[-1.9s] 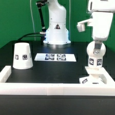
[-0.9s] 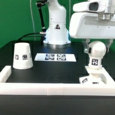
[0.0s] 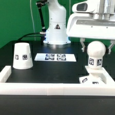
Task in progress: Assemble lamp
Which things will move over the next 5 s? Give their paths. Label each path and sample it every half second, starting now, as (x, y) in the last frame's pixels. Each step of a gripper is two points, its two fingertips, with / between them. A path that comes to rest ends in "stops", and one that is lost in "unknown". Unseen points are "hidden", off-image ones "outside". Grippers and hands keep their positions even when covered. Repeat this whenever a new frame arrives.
gripper: (87, 52)/(105, 53) (86, 51)/(104, 53) (89, 51)/(103, 54) (94, 51)/(100, 55) (95, 51)/(101, 55) (91, 52)/(106, 55) (88, 54)/(108, 54) (87, 53)/(109, 52) (87, 54)/(106, 51) (92, 55)/(103, 51) (94, 55)/(98, 52)

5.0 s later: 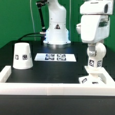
gripper: (94, 55)/(98, 52) (98, 57)/(93, 53) (98, 58)/(92, 54) (95, 57)/(93, 54) (90, 57)/(98, 55) (88, 57)/(101, 56) (85, 55)/(103, 57) (86, 55)/(103, 57) (89, 54)/(102, 58) (93, 53)/(100, 58) (93, 53)/(103, 58)

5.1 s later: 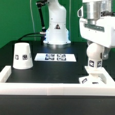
white lamp bulb: (96, 56) (96, 56) (96, 56) (96, 56) (96, 56) (96, 56) (96, 56) (96, 56) (96, 56) (96, 56) (93, 56)
white lamp base: (93, 78) (93, 78) (93, 78) (93, 78) (93, 78) (93, 78) (93, 78) (93, 78) (93, 78) (93, 78) (91, 78)
gripper: (93, 52)/(104, 57) (91, 51)/(109, 54) (89, 53)/(110, 53) (86, 54)/(106, 52) (85, 55)/(102, 51) (90, 56)/(97, 52) (98, 58)/(96, 54) (100, 58)/(91, 53) (98, 58)/(91, 54) (96, 58)/(94, 54) (95, 58)/(93, 54)

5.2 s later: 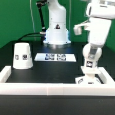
gripper: (94, 58)/(92, 54) (87, 57)/(92, 55) (84, 56)/(98, 56) (83, 56)/(99, 56) (83, 54)/(101, 57) (83, 54)/(100, 57) (81, 54)/(102, 57) (85, 46)/(105, 47) (82, 46)/(102, 47) (64, 42)/(82, 42) (52, 43)/(70, 43)

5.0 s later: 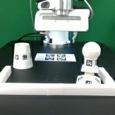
white lamp shade: (23, 56) (23, 56) (23, 56) (23, 56) (23, 56) (22, 56) (22, 56) (25, 54) (27, 51) (34, 43) (40, 35)
gripper: (52, 43)/(70, 43) (38, 40)/(56, 40) (24, 38)/(41, 37) (21, 40)/(37, 39) (20, 44)/(36, 44) (20, 48)/(36, 48) (23, 49)/(33, 48) (27, 48)/(28, 48) (35, 43)/(36, 43) (44, 24)/(46, 24) (46, 25)/(47, 25)

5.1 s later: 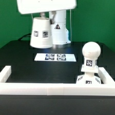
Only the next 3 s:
white lamp shade: (42, 33) (65, 27) (80, 26) (88, 31) (92, 41) (91, 49) (90, 56)
gripper: (51, 24)/(52, 24) (77, 13)/(78, 13) (84, 14)/(85, 14) (98, 17)/(100, 17) (104, 32)/(105, 31) (103, 42)/(105, 42) (102, 43)/(103, 43)

